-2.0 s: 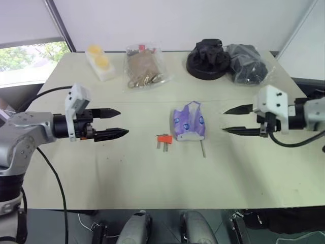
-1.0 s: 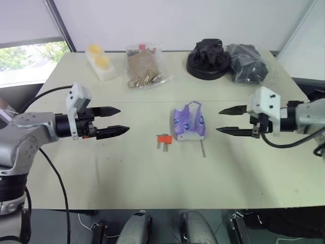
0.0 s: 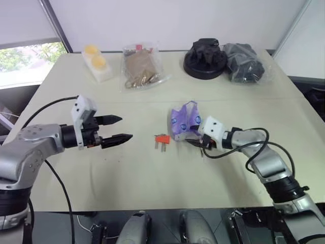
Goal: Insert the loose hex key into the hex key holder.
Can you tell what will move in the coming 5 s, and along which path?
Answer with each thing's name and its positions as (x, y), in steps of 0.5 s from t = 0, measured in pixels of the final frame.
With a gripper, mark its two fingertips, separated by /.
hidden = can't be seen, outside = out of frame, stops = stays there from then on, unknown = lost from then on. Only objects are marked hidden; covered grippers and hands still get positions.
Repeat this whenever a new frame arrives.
purple tissue pack: (186, 123) (185, 118) (236, 118) (298, 121) (294, 121) (290, 120) stops
orange hex key holder: (162, 141) (162, 141) (162, 141) (162, 141) (162, 141) (162, 141) (162, 141) (160, 141) (158, 141) (157, 136) (167, 91)
left gripper: (122, 118)/(133, 136) (123, 118)/(134, 135) (126, 118)/(137, 135) (129, 118)/(141, 135) (130, 118)/(141, 135) (130, 118)/(142, 135) (125, 117)/(138, 134) (125, 117)/(137, 134) (125, 118)/(138, 135) (123, 118)/(137, 135) (136, 98)/(148, 111)
right gripper: (190, 128)/(184, 140) (190, 129)/(185, 133) (233, 120)/(228, 123) (283, 113)/(280, 117) (236, 105)/(228, 117) (192, 106)/(184, 125) (170, 130)/(169, 149) (167, 129)/(165, 148) (163, 130)/(160, 146) (161, 131)/(160, 139) (173, 84)/(172, 96)

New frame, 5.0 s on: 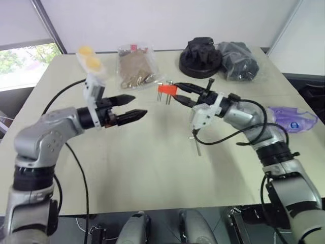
orange hex key holder: (167, 91) (163, 93) (160, 96) (159, 99) (159, 100) (158, 101) (156, 102) (154, 102) (153, 102) (153, 102) (155, 98)
silver hex key: (200, 145) (200, 145) (200, 145) (200, 145) (200, 145) (200, 145) (200, 145) (200, 145) (200, 144) (200, 143) (192, 81)
left gripper: (136, 98)/(148, 111) (144, 95)/(155, 108) (152, 92)/(163, 105) (157, 94)/(163, 101) (158, 95)/(163, 100) (157, 96)/(162, 100) (154, 97)/(159, 101) (152, 98)/(157, 102) (151, 98)/(156, 102) (150, 98)/(155, 101) (152, 94)/(157, 97)
right gripper: (173, 84)/(172, 96) (170, 87)/(169, 98) (166, 89)/(166, 100) (166, 91)/(166, 103) (166, 92)/(166, 104) (173, 100)/(171, 113) (184, 114)/(180, 128) (196, 128)/(189, 144) (198, 133)/(194, 144) (197, 137)/(196, 140) (193, 74)/(190, 75)

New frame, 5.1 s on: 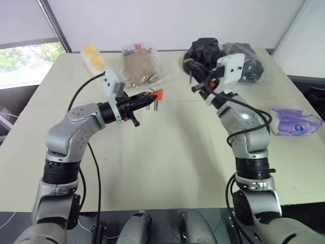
orange hex key holder: (155, 97) (153, 92) (155, 90) (155, 90) (155, 90) (155, 89) (154, 86) (153, 82) (152, 78) (155, 74) (156, 71)
silver hex key: (190, 69) (164, 53) (160, 68) (162, 70) (162, 69) (161, 68) (163, 59) (165, 47) (166, 37) (163, 38) (163, 39)
left gripper: (152, 94)/(157, 97) (151, 88)/(156, 91) (153, 86)/(158, 89) (153, 86)/(158, 89) (153, 86)/(158, 89) (153, 85)/(158, 88) (153, 82)/(158, 85) (152, 79)/(157, 80) (152, 75)/(157, 76) (154, 71)/(159, 72) (155, 68)/(160, 69)
right gripper: (192, 62)/(188, 63) (168, 44)/(165, 45) (162, 58)/(159, 60) (164, 59)/(161, 62) (163, 59)/(160, 61) (162, 58)/(159, 60) (164, 48)/(161, 50) (166, 36)/(163, 38) (168, 26)/(164, 28) (165, 27)/(161, 28) (165, 28)/(162, 29)

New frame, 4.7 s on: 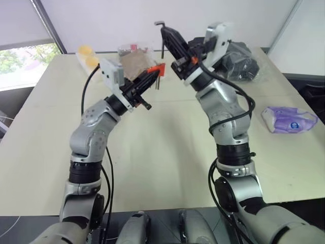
silver hex key: (162, 38) (164, 40) (165, 42) (164, 43) (164, 43) (163, 42) (164, 42) (164, 44) (164, 48) (164, 57) (164, 67)
right gripper: (165, 27)/(161, 28) (166, 28)/(162, 30) (168, 31)/(164, 33) (167, 32)/(163, 34) (166, 31)/(162, 33) (165, 31)/(162, 33) (166, 30)/(162, 33) (166, 32)/(163, 34) (168, 34)/(161, 37) (172, 36)/(159, 43) (176, 39)/(156, 49)

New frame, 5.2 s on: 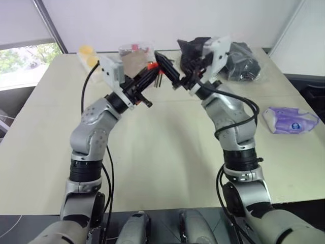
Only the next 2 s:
purple tissue pack: (290, 120) (293, 121) (295, 122) stops
orange hex key holder: (155, 70) (164, 91) (175, 119) (186, 140) (185, 139)
silver hex key: (164, 71) (171, 92) (181, 119) (191, 142) (191, 141)
left gripper: (155, 67)/(160, 67) (164, 88)/(168, 88) (175, 114)/(179, 114) (185, 135)/(190, 135) (161, 128)/(173, 133)
right gripper: (177, 40)/(155, 51) (202, 56)/(178, 67) (223, 65)/(198, 74) (239, 72)/(212, 81) (229, 74)/(205, 86)

